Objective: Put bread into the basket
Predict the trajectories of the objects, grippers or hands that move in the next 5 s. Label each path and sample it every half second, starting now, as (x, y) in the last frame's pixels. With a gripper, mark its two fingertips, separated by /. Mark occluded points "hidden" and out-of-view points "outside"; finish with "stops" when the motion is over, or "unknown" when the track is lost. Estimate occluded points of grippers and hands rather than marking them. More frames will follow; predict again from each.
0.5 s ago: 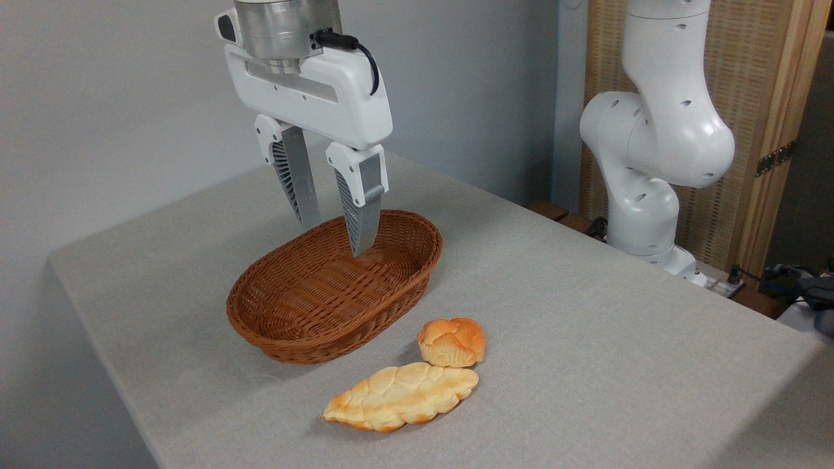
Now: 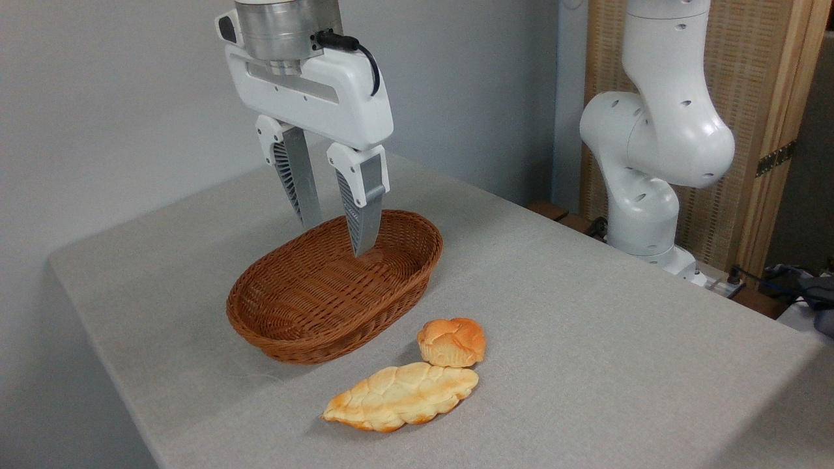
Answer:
long pale braided bread: (401, 396) (401, 396) (401, 396) (401, 396) (401, 396) (401, 396) (401, 396) (401, 396) (402, 392) (404, 382) (404, 378)
white gripper with grey fingers: (311, 228)/(360, 254) (312, 228)/(360, 255) (312, 229)/(361, 256) (313, 229)/(361, 257) (318, 233)/(366, 261) (350, 236)/(388, 267) (399, 260)/(430, 292) (430, 288)/(457, 322) (439, 308)/(458, 342) (444, 327)/(460, 361) (444, 331)/(460, 364)

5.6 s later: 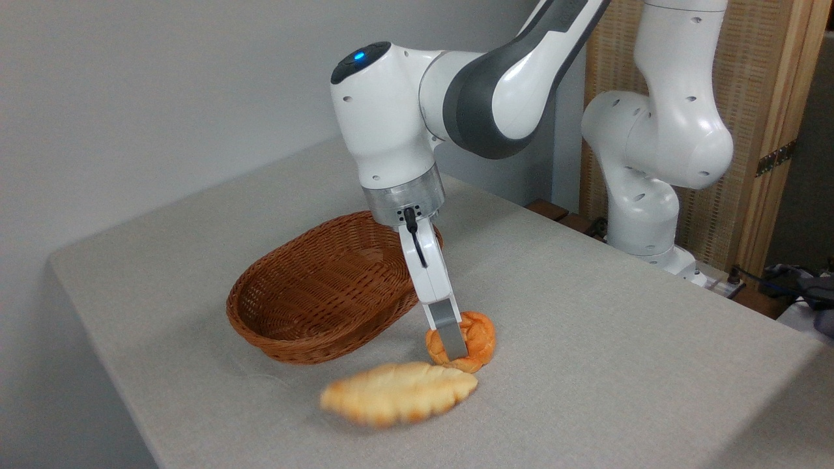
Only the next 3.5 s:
round orange bread roll: (461, 341) (411, 317) (360, 292) (326, 283) (318, 296) (310, 309) stops
white gripper with grey fingers: (448, 337)/(457, 358) (397, 311)/(409, 331) (345, 285)/(360, 303) (308, 269)/(329, 287) (294, 266)/(323, 289) (280, 264)/(317, 290) (293, 239)/(337, 266) (295, 217)/(343, 242)

